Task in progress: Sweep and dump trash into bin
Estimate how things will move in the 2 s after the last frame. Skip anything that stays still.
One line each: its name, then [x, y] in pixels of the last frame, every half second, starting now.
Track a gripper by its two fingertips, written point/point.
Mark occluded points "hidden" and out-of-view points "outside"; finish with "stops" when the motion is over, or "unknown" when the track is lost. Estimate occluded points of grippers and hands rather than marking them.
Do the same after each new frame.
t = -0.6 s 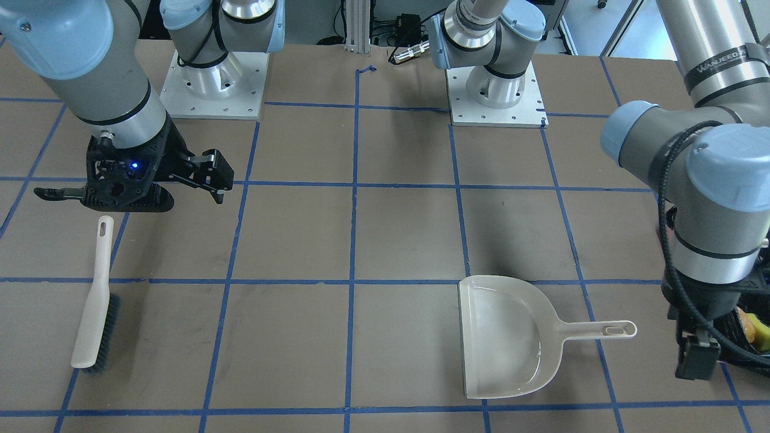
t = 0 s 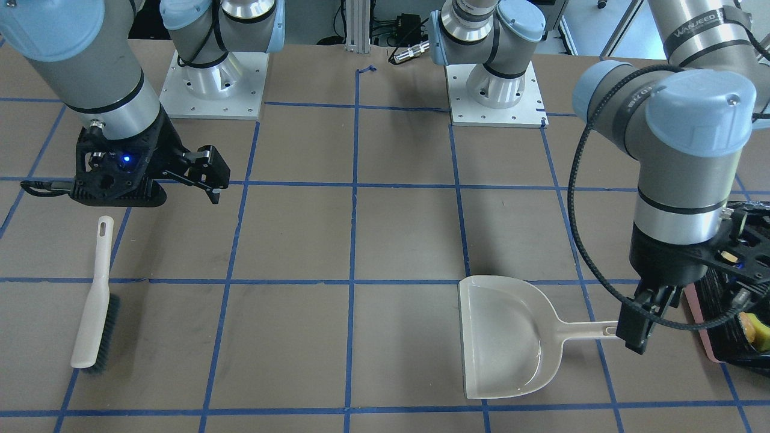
robot's left gripper: [667, 307]/[637, 350] [629, 263]/[575, 290] [543, 233]/[484, 237] [519, 213]/[461, 205] [521, 207]/[463, 200]
robot's right gripper: [216, 199]/[154, 198] [214, 205]/[151, 204] [208, 197]/[146, 194] [203, 180]/[139, 176] [203, 175]/[140, 171]

